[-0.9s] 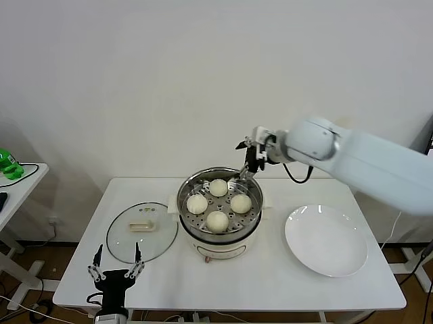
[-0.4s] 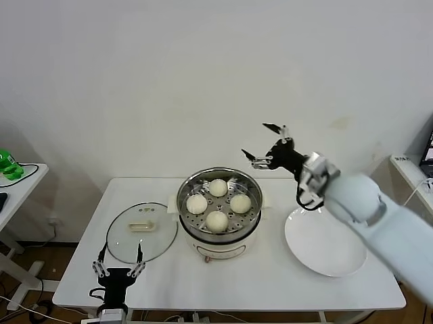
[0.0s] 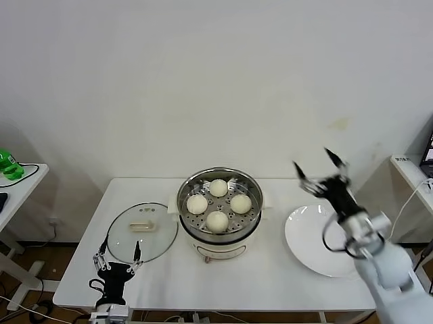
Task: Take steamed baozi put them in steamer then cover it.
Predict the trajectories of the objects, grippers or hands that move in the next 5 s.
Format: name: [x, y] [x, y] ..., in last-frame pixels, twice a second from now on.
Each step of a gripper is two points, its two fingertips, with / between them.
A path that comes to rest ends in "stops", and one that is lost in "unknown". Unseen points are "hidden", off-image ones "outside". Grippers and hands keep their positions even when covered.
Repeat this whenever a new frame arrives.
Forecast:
glass lid with cream handle: [142, 233] [142, 233] [142, 233] [142, 233] [142, 233] [142, 233] [144, 234] [129, 224] [108, 197] [133, 180] [164, 179]
robot's left gripper: [108, 238]/[138, 244] [122, 234]/[142, 247] [129, 226]/[142, 241] [133, 217]/[143, 232] [135, 211]/[144, 226] [139, 211]/[145, 221] [145, 219]/[145, 220] [135, 211]/[136, 212] [110, 183]/[111, 184] [124, 158]/[124, 159] [161, 159]/[162, 160]
robot's right gripper: [329, 149]/[299, 161] [379, 208]/[347, 211] [379, 230]/[346, 231] [377, 236]/[345, 237] [378, 238]/[345, 238] [378, 237]/[345, 237] [378, 236]/[346, 236] [378, 234]/[345, 235] [374, 238]/[340, 240] [368, 242]/[335, 245] [362, 243]/[330, 245]

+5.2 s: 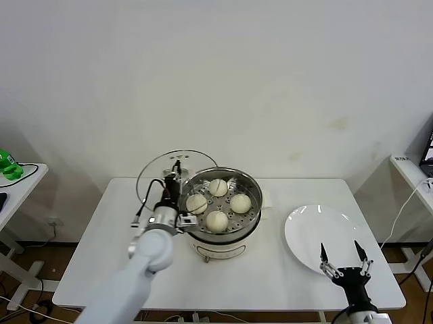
glass lid with cream handle: [179, 184] [202, 189] [216, 195] [218, 197] stops
robot's left gripper: [176, 162]/[176, 164] [205, 167]/[205, 169] [216, 174]/[217, 175] [223, 178]/[223, 180] [223, 180]/[223, 181] [225, 180]/[225, 182] [226, 178]/[226, 183] [224, 174]/[225, 191] [214, 177]/[218, 197] [165, 181]/[189, 199] [122, 227]/[156, 234]
robot's right gripper: [359, 243]/[327, 244] [352, 241]/[321, 243] [349, 242]/[318, 243] [348, 242]/[317, 244] [346, 242]/[315, 244] [344, 242]/[314, 244] [342, 242]/[311, 244] [340, 242]/[310, 245] [341, 242]/[311, 245] [343, 241]/[312, 244] [339, 243]/[309, 247]

